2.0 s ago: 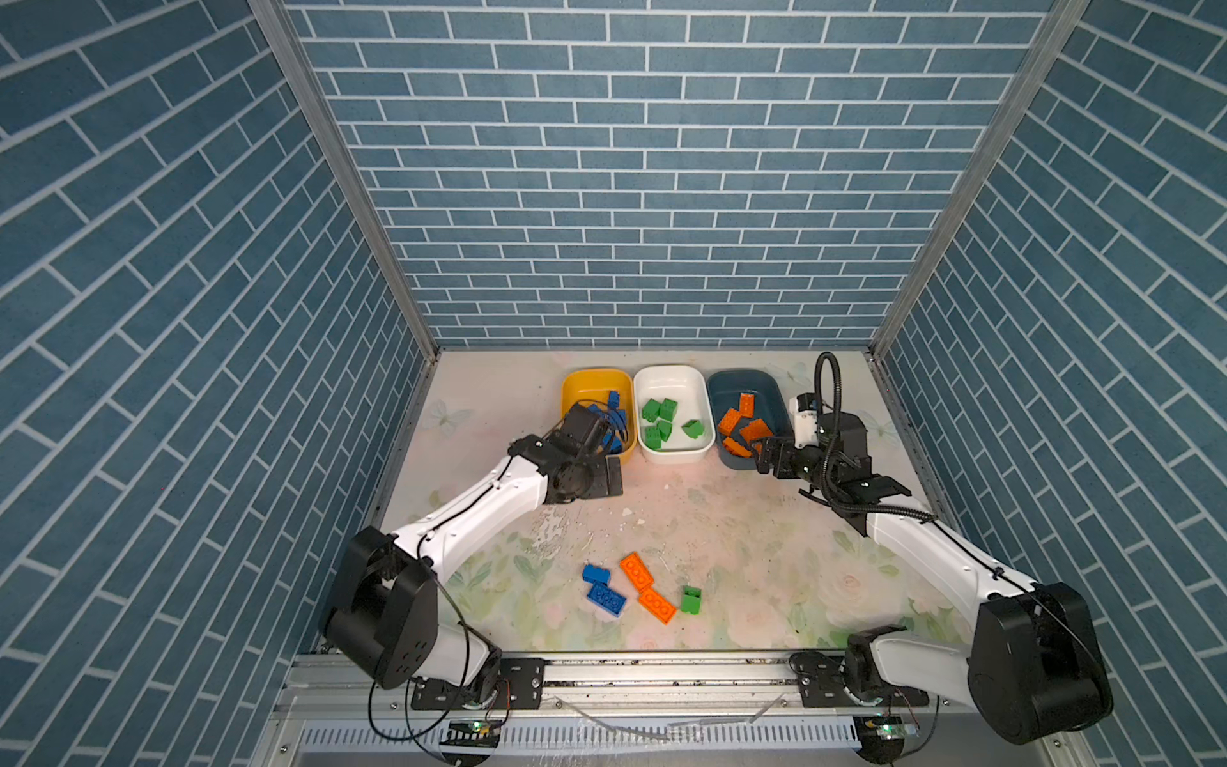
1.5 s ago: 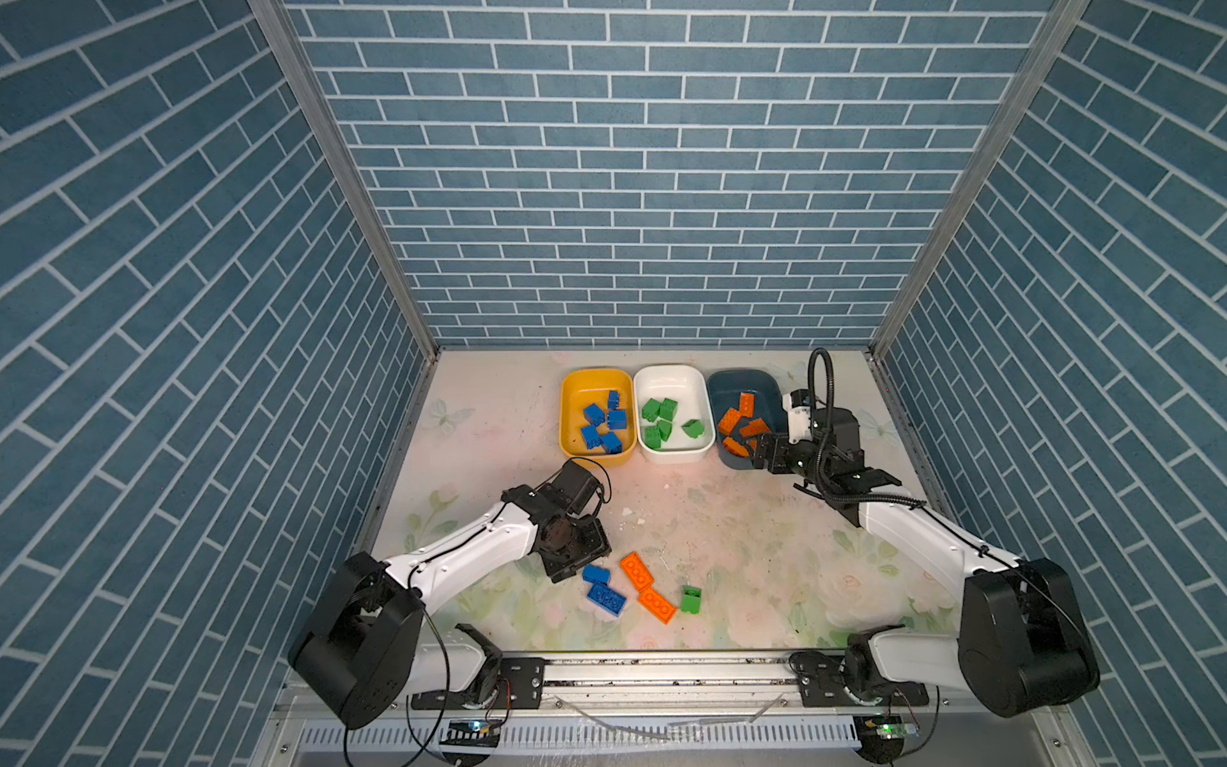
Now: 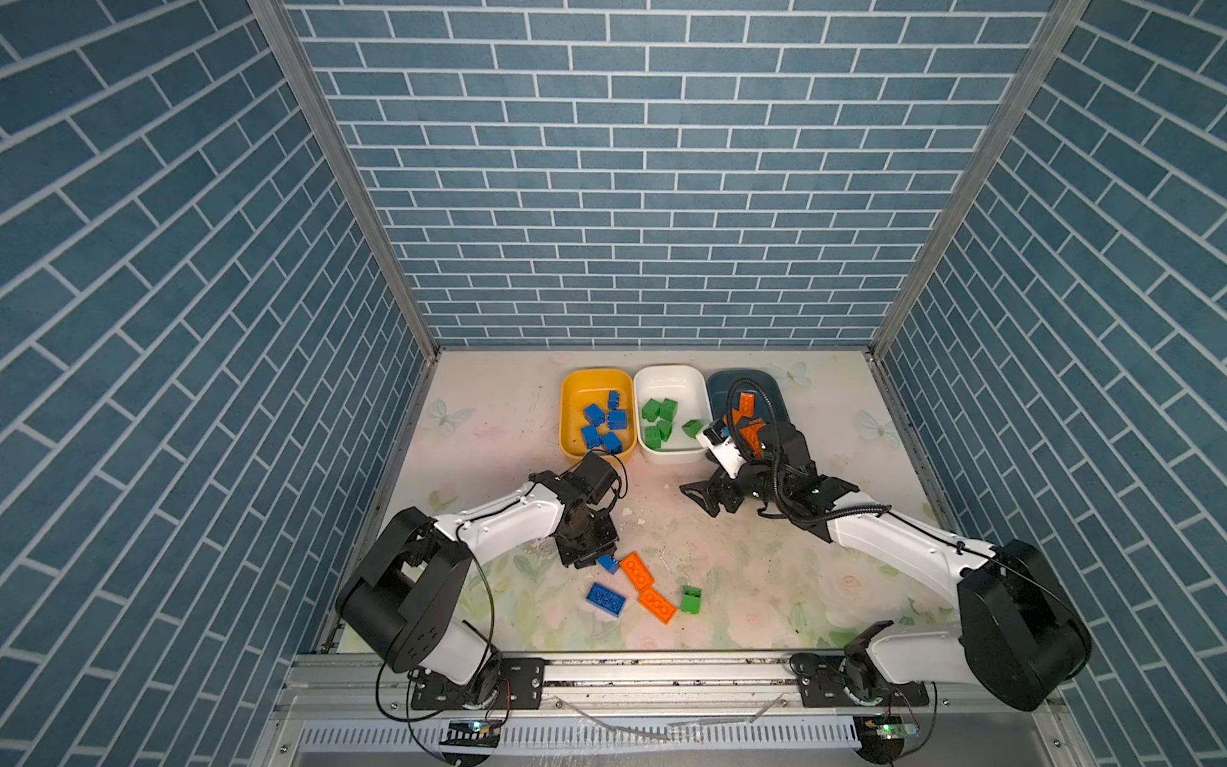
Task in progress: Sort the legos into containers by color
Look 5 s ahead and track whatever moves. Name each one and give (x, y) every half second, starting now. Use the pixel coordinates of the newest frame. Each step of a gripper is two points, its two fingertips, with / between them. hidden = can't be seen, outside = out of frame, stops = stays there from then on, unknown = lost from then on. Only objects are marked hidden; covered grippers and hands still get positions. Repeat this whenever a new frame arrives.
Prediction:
small blue lego brick: (606, 562) (615, 472) hidden hidden (587, 445) (587, 445) (587, 445) (587, 445) hidden hidden hidden
green lego brick: (690, 600) (690, 600) (690, 600) (690, 600) (690, 600) hidden hidden (686, 558) (688, 527) hidden hidden
robot's left gripper: (597, 563)/(613, 554) (605, 465)/(620, 459) (593, 410)/(598, 408) (577, 419)/(611, 408) (555, 427)/(600, 413) (543, 448)/(586, 432) (536, 454)/(580, 437) (539, 458)/(583, 441) (563, 451)/(608, 437) stops
robot's right gripper: (681, 488)/(706, 457) (684, 481)/(711, 450) (696, 475)/(727, 444) (696, 488)/(728, 456) (689, 567)/(705, 525) (687, 613)/(694, 570) (689, 612)/(693, 579) (690, 596)/(693, 573) (685, 516)/(693, 498) (673, 434)/(687, 421) (665, 410)/(681, 399)

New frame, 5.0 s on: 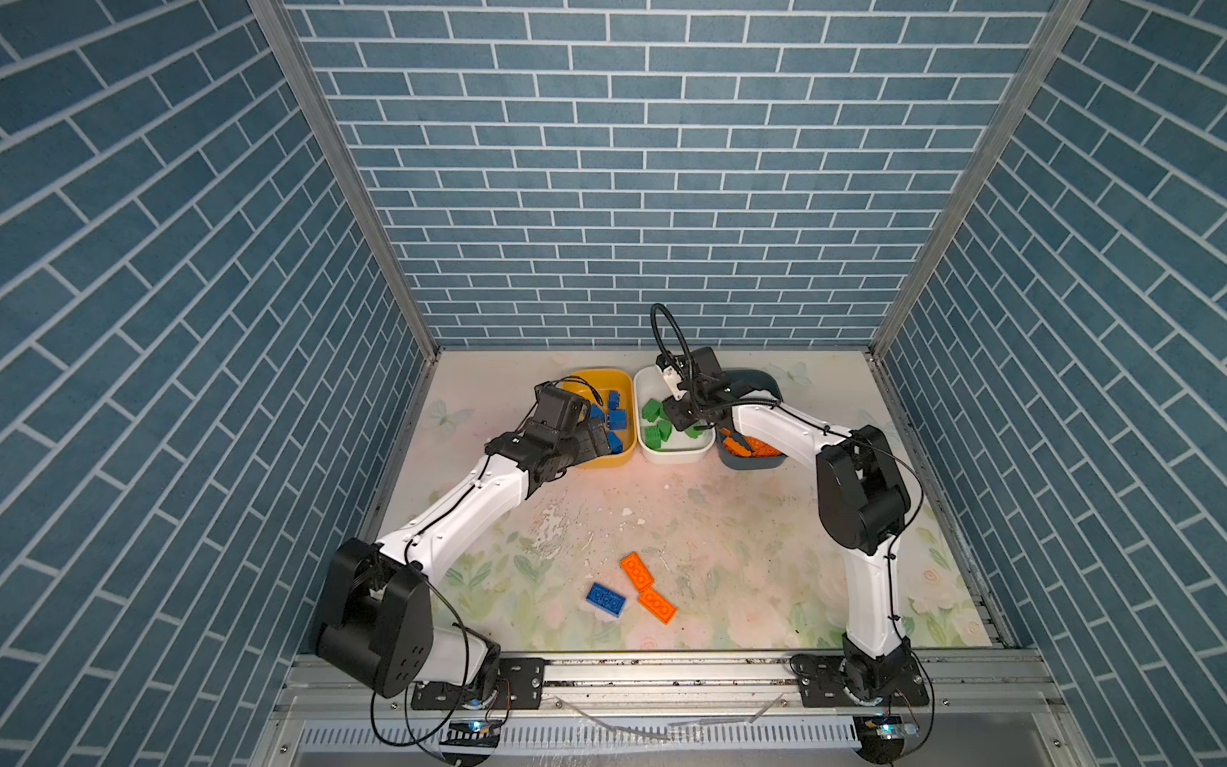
orange lego brick: (637, 571) (637, 571) (637, 571) (634, 571) (631, 570) (634, 564) (635, 562) (635, 562) (635, 562) (635, 562) (622, 542)
orange lego brick: hidden hidden hidden hidden hidden (642, 554) (704, 482) (749, 431) hidden (738, 437) (738, 437)
robot's left gripper: (558, 451)/(603, 435) (559, 450)/(604, 434) (535, 457)/(580, 437) (521, 478)/(565, 455) (520, 481)/(564, 458) (522, 484)/(567, 461) (545, 487)/(591, 472) (555, 490)/(602, 479) (552, 491)/(599, 479) (529, 507)/(576, 488) (521, 522)/(569, 501)
robot's right gripper: (665, 410)/(680, 400) (666, 419)/(694, 402) (652, 537)/(660, 499) (642, 595)/(631, 554) (641, 590)/(629, 555) (643, 578)/(633, 544) (696, 503)/(705, 470) (744, 444)/(771, 428) (703, 470)/(731, 443) (668, 572)/(695, 539) (662, 604)/(680, 568)

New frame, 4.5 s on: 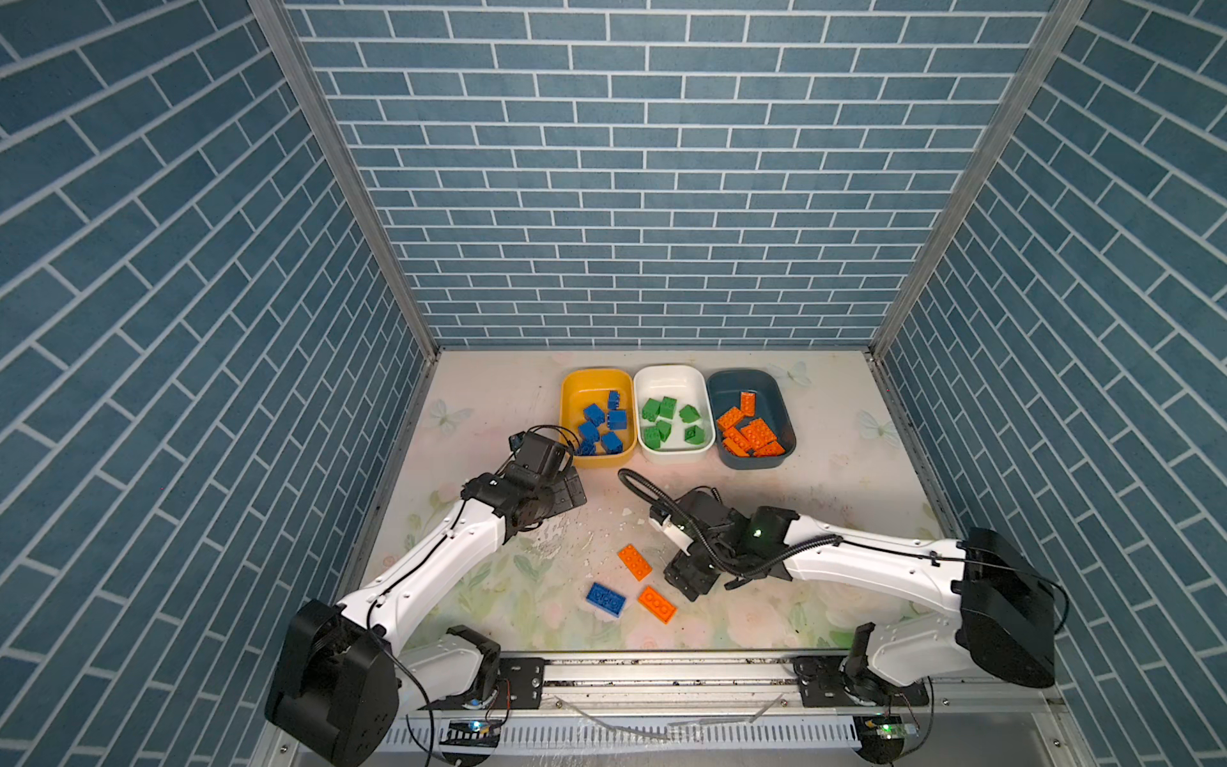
orange lego brick: (635, 562) (621, 540) (608, 519) (575, 492) (562, 485) (562, 485) (562, 485) hidden hidden (564, 508) (652, 451)
orange lego brick: (656, 604) (652, 611) (648, 617) (650, 657) (652, 675) stops
robot's left gripper: (528, 508)/(575, 489) (521, 522)/(569, 501) (516, 530)/(563, 508) (514, 532)/(562, 510) (517, 531)/(566, 511) (518, 542)/(566, 519) (510, 539)/(558, 516) (531, 515)/(577, 512) (560, 489)/(586, 491) (563, 507)/(578, 507) (641, 462)/(656, 464)
robot's right gripper: (669, 577)/(694, 544) (662, 605)/(679, 569) (660, 607)/(665, 583) (656, 606)/(661, 574) (661, 619)/(662, 574) (676, 651)/(666, 601) (668, 675)/(648, 619) (639, 652)/(627, 593) (651, 616)/(651, 554) (664, 535)/(697, 490) (752, 495)/(807, 497)

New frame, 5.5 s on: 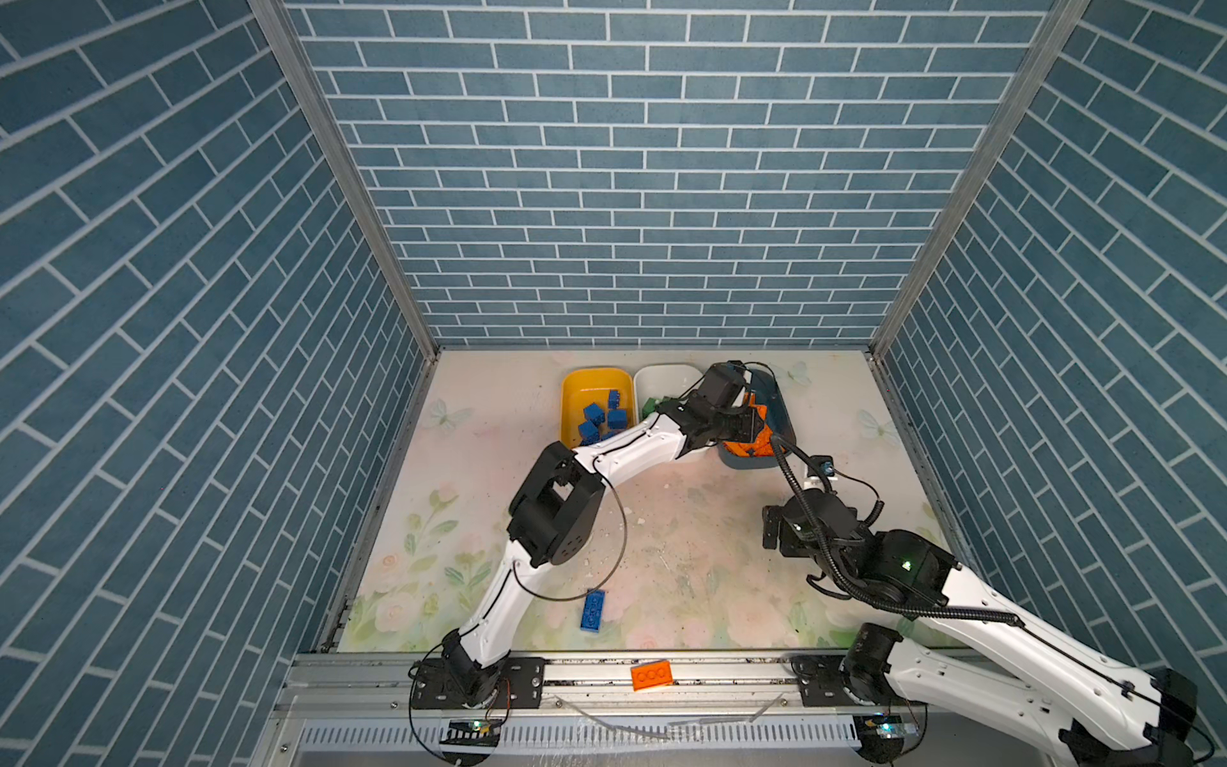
orange lego brick: (652, 675) (652, 675) (652, 675) (652, 675) hidden (658, 646) hidden hidden (677, 548) (761, 446) (767, 422)
robot's left gripper: (748, 423)/(762, 424) (716, 417)/(760, 416) (561, 472)/(610, 460) (494, 571)/(546, 548) (503, 580)/(555, 560) (537, 601)/(591, 598) (559, 615)/(607, 617) (573, 618)/(597, 619) (587, 579)/(604, 579) (588, 453)/(604, 451) (586, 416)/(628, 410)
robot's right gripper: (766, 510)/(821, 511) (717, 579)/(753, 545) (669, 667)/(667, 609) (653, 690)/(638, 641) (653, 673)/(647, 649) (661, 644)/(658, 619) (664, 650)/(659, 617) (657, 646)/(656, 636) (683, 560)/(685, 552) (775, 456)/(781, 454) (751, 429)/(776, 424)

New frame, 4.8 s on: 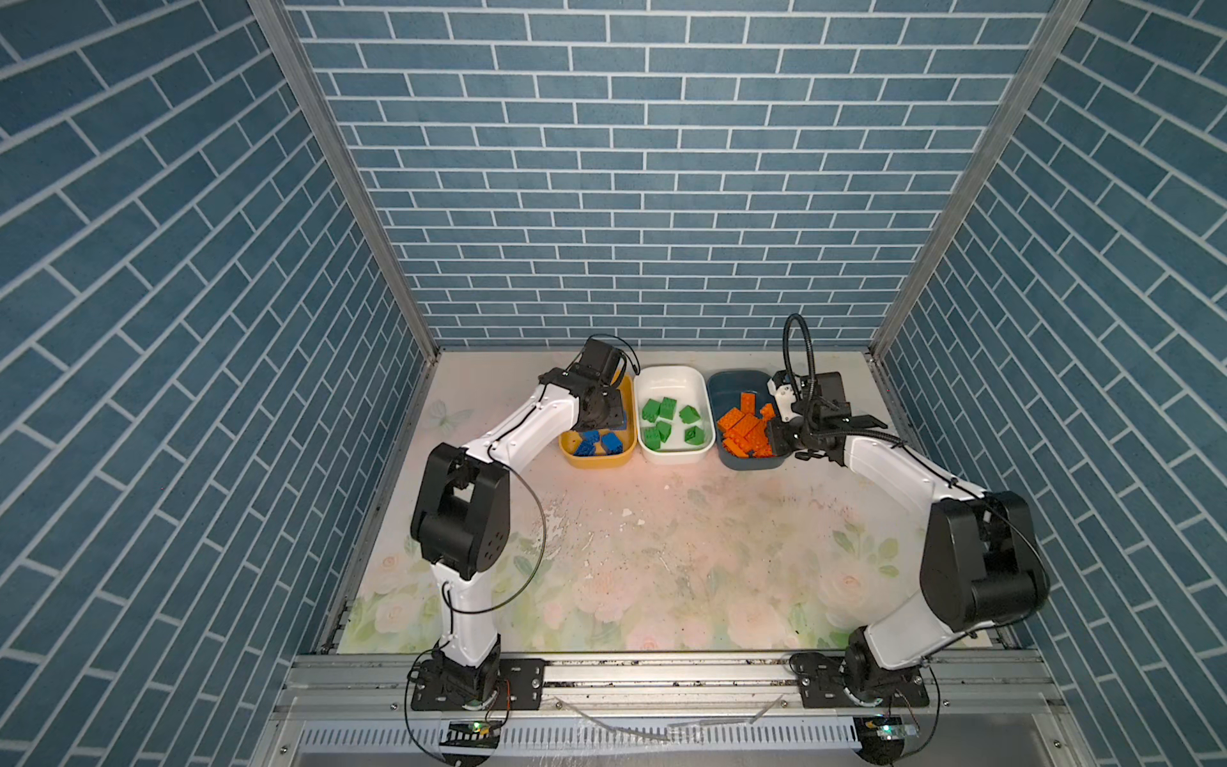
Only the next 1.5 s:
robot's left gripper: (594, 419)/(616, 416) (524, 418)/(573, 409) (438, 478)/(487, 463) (466, 473)/(514, 467)
robot's right gripper: (766, 431)/(773, 430) (780, 426)/(828, 419) (834, 470)/(883, 480) (816, 457)/(863, 462)

